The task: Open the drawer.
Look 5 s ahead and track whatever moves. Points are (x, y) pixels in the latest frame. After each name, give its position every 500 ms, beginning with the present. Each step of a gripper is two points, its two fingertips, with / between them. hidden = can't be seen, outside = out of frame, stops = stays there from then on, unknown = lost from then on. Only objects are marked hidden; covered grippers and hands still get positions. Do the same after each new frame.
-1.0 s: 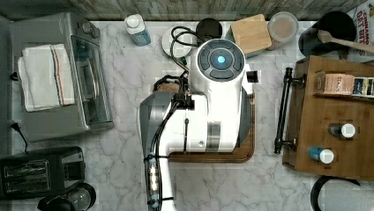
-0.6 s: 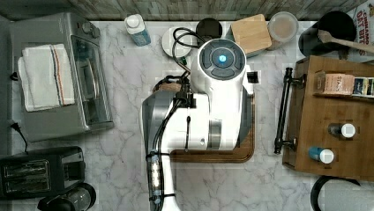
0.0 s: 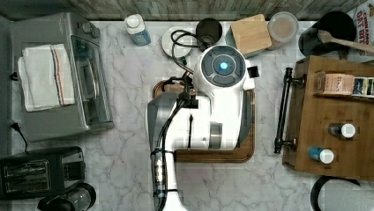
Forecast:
wooden drawer with black handle: (331, 116) (331, 116) (331, 116) (331, 116) (331, 116) (331, 116) (331, 116) (331, 116) (330, 116) (330, 116) (322, 115)
gripper: (220, 101)/(194, 84) (243, 98)/(216, 89) (279, 92)/(251, 84) (304, 93)/(276, 86) (304, 97)/(276, 91) (297, 100)/(271, 96) (293, 105)/(267, 102) (290, 102)/(265, 98) (291, 105)/(267, 101) (284, 114)/(261, 110) (281, 114)/(258, 109)

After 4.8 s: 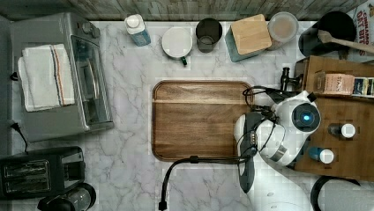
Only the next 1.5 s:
wooden drawer with black handle: (328, 116) (312, 114) (296, 112) (283, 110)
gripper: (283, 114)/(260, 109) (275, 113)/(252, 107) (254, 110)/(231, 105) (234, 107)/(212, 103)

